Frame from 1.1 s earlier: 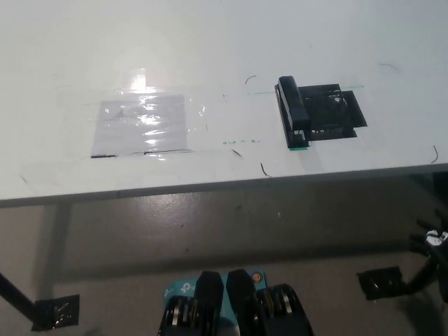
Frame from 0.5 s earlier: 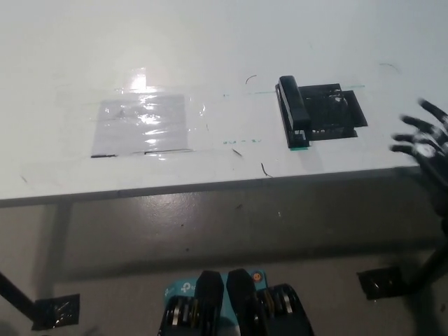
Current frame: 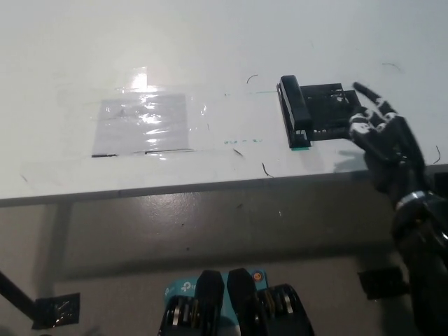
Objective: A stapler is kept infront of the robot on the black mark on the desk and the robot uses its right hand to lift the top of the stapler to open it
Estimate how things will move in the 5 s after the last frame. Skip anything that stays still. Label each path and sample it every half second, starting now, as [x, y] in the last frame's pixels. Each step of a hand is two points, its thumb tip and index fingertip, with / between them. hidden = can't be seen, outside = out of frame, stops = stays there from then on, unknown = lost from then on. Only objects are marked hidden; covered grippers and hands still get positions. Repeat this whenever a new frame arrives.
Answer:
black stapler: [294, 112] [294, 112] [294, 112] [294, 112] [293, 112] [293, 112] [291, 109] [292, 102] [290, 90] [287, 85] [291, 96]
right robot hand: [352, 132]/[355, 85] [328, 132]/[338, 92] [307, 141]/[312, 121] [294, 179]/[300, 148] [304, 154]/[319, 141] [301, 137]/[320, 135] [302, 120]/[310, 116] [304, 75]/[307, 63] [300, 45]/[304, 35] [288, 33]/[289, 25] [298, 56]/[296, 45]

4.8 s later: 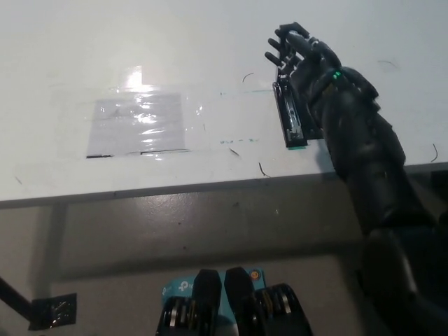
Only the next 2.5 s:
black stapler: [288, 87] [295, 109] [292, 111] stops
right robot hand: [289, 35]/[283, 27] [311, 87]/[315, 71] [301, 141]/[321, 132] [326, 158]/[341, 146] [399, 217]/[402, 190] [413, 249]/[424, 221]

